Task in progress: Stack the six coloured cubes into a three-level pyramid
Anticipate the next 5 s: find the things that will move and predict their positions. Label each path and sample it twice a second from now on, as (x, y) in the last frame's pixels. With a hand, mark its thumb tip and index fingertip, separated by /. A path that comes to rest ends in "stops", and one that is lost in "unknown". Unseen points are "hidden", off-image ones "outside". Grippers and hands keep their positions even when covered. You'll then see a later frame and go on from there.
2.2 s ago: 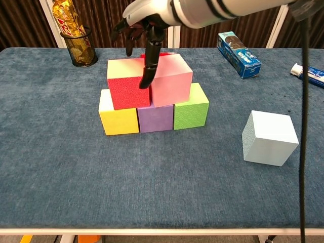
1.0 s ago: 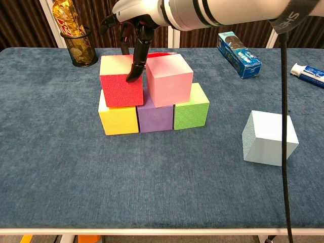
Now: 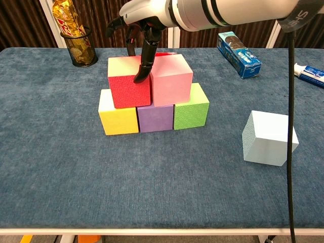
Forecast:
white robot hand with black fingers: (136, 82)/(108, 36) (135, 82)/(108, 35) (136, 85)/(109, 39) (137, 86)/(110, 42) (141, 76)/(112, 29) (187, 54)/(169, 14) (201, 75)/(181, 33) (192, 88)/(169, 47) (189, 90)/(166, 49) (204, 75)/(179, 31) (265, 70)/(232, 27)

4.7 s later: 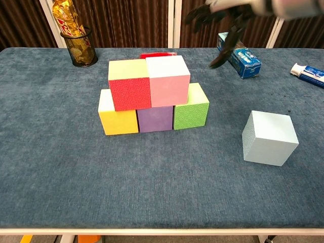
light blue cube: (269, 138) (269, 138) (269, 138) (269, 138) (262, 109) (219, 56) (162, 29) (148, 32) (146, 34) (144, 40) (144, 43)
white robot hand with black fingers: (211, 67)/(186, 23) (275, 89)/(238, 45) (293, 128)/(247, 80) (292, 148)/(244, 98) (277, 117)/(238, 66) (232, 56)/(196, 18) (174, 24)/(137, 0) (158, 27)/(117, 0) (158, 29)/(108, 0) (156, 34)/(105, 2) (155, 37)/(105, 5)

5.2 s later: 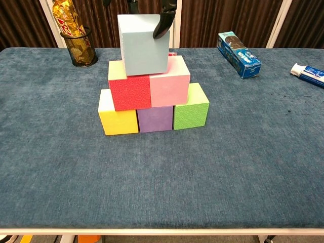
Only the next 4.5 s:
white robot hand with black fingers: (154, 37)/(106, 6) (154, 34)/(106, 3) (156, 37)/(109, 7) (154, 38)/(109, 9) (152, 37)/(107, 8) (154, 42)/(110, 12) (156, 45)/(110, 13) (160, 51)/(110, 17) (156, 45)/(106, 8) outside

